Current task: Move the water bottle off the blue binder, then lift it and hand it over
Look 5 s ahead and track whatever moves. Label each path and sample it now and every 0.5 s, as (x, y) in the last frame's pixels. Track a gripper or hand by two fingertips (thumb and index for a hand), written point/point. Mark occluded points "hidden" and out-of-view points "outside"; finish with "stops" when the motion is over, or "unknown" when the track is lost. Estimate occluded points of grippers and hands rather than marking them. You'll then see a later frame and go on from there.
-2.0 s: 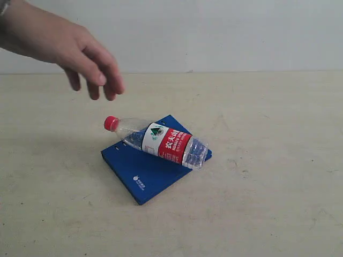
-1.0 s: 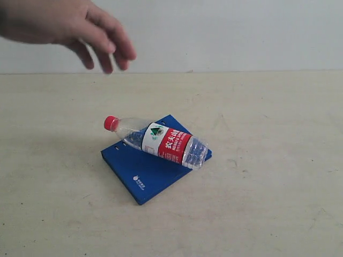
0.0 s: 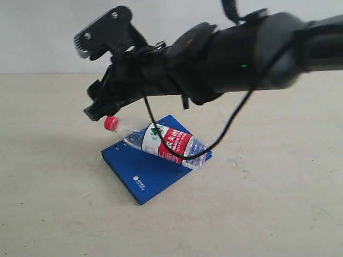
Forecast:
clear water bottle with red cap: (158, 141) (158, 142) (162, 139) (205, 74) (228, 66) (242, 69) (222, 68) (224, 67) (228, 67) stops
robot's right gripper: (95, 93)/(122, 69) (105, 131)/(122, 107) (117, 116)/(125, 105) (182, 36)/(194, 26) (224, 44)/(238, 39) (246, 24)/(261, 17) (213, 24)/(226, 19) (223, 26)/(235, 21) (224, 13)/(243, 3) outside outside

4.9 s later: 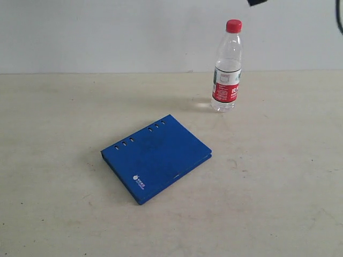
blue binder: (156, 158) (156, 158) (156, 158) (156, 158) (156, 158) (156, 158) (155, 158) (151, 154) (147, 141) (157, 149) (159, 152)
robot's left gripper: outside outside outside outside outside (21, 123)/(23, 123) (82, 135)/(100, 137) (104, 134)/(120, 140) (104, 133)/(120, 139) (99, 136)/(115, 142) (107, 115)/(123, 120)
robot's right gripper: outside (249, 61)/(249, 61) (239, 176)/(259, 170) (230, 166)/(257, 164) (193, 142)/(215, 141) (186, 143)/(207, 144) (187, 166)/(208, 168) (164, 147)/(180, 150) (178, 130)/(179, 130) (211, 167)/(211, 167) (225, 164)/(225, 163)

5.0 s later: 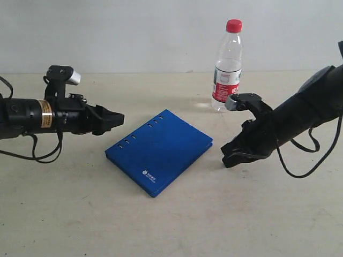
blue binder: (159, 152) (159, 152) (204, 173) (204, 173) (201, 173) (168, 180) (180, 175) (183, 176) (184, 180) stops
human hand: outside outside outside outside outside outside (147, 0)/(156, 6) (142, 0)/(150, 7) (139, 0)/(147, 6) (135, 0)/(143, 7) (138, 0)/(155, 3)
robot's left gripper: (107, 115)/(123, 120) (113, 133)/(114, 134) (161, 174)/(162, 175) (148, 160)/(157, 166) (156, 155)/(170, 160) (152, 153)/(166, 157) (158, 147)/(170, 152) (159, 149)/(167, 156) (149, 145)/(155, 151) (166, 156)/(171, 165) (169, 158)/(173, 165)
robot's right gripper: (225, 164)/(225, 163) (210, 156)/(211, 156) (226, 133)/(226, 133) (222, 145)/(240, 142) (216, 157)/(235, 156) (198, 164)/(204, 163) (194, 154)/(201, 154) (186, 145)/(192, 146) (184, 155)/(187, 152) (185, 157)/(187, 153) (186, 157)/(189, 154)

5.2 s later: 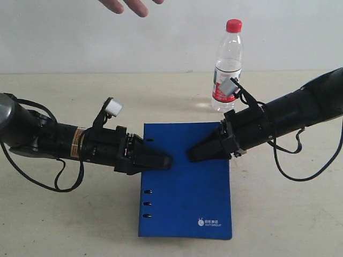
blue binder: (185, 181) (160, 163) (140, 146) (98, 137) (56, 117) (34, 64) (78, 25) (125, 11) (123, 25) (118, 36) (110, 39)
human hand: (139, 0)/(160, 2) (147, 0)/(170, 9) (135, 0)/(156, 6) outside outside (90, 22)/(105, 13) outside outside (120, 0)/(134, 0) outside (127, 16)/(137, 5)
robot's left gripper: (169, 156)/(173, 164) (140, 143)/(145, 147) (120, 134)/(124, 140) (71, 106)/(80, 117) (25, 134)/(38, 150) outside outside/(2, 70) outside outside outside outside
robot's right gripper: (186, 157)/(189, 153) (208, 153)/(217, 145) (239, 115)/(242, 114) (245, 102)/(245, 102) (305, 39)/(305, 39) (331, 36)/(331, 36) (321, 45)/(321, 45) (319, 46)/(319, 46) outside outside outside

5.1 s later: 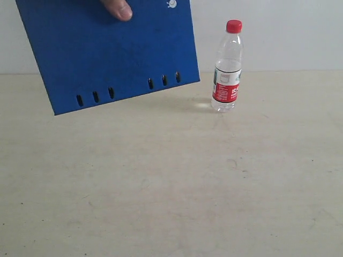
blue binder: (109, 40) (112, 46) (108, 39) (105, 30) (111, 37) (118, 47) (115, 50) (111, 56) (108, 51) (109, 59) (109, 64)
human hand: (127, 16)/(137, 5) (131, 21)/(140, 10) (126, 12)/(136, 2) (119, 4)/(130, 0) (129, 12)/(138, 2) (140, 25)/(148, 12) (135, 31)/(142, 17) (131, 39)/(138, 24) (127, 33)/(135, 19) (129, 42)/(136, 27) (129, 47)/(137, 32)

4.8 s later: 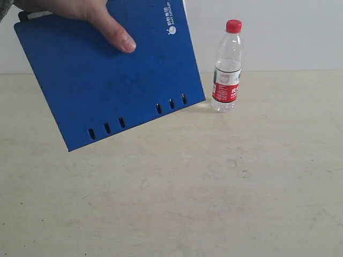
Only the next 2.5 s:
blue binder: (111, 65) (106, 62) (105, 63) stops
human hand: (131, 48)/(139, 33) (126, 46)/(134, 31) (124, 47)/(132, 32) (122, 49)/(130, 34) stops

